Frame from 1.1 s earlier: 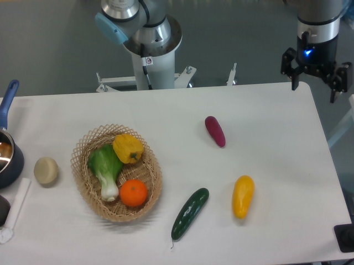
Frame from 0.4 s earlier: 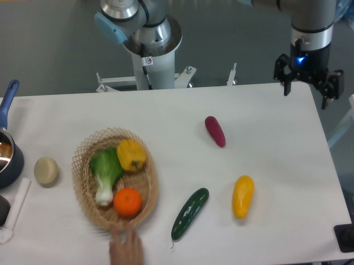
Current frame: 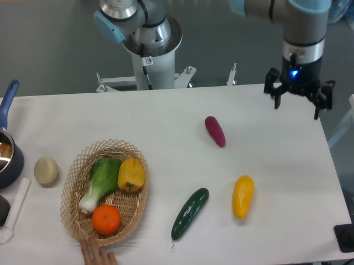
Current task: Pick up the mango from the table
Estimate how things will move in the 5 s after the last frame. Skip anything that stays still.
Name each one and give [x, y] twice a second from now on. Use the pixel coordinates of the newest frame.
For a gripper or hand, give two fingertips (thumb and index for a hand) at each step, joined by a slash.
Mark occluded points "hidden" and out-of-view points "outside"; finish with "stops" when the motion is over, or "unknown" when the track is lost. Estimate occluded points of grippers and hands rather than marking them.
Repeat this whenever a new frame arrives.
yellow mango: [243, 197] [243, 197] [243, 197] [243, 197] [243, 197] [243, 197] [243, 197] [243, 197] [243, 198] [246, 200] [249, 204]
wicker basket: [105, 192] [117, 178] stops
green bok choy: [101, 183] [115, 168] stops
yellow bell pepper: [131, 175] [144, 166] stops
orange fruit: [106, 219] [113, 204] stops
human hand: [85, 262]/[83, 240] [85, 233]/[85, 215] outside outside outside outside outside outside outside outside outside
gripper: [314, 116]/[277, 106] [299, 151]/[262, 144] [287, 174]/[252, 169] [283, 184]/[249, 179] [268, 193]/[236, 188] [261, 193]/[230, 187] [262, 199]/[231, 193] [259, 200]/[231, 194] [258, 201]/[233, 196] [251, 203]/[238, 200] [257, 204]/[244, 202]

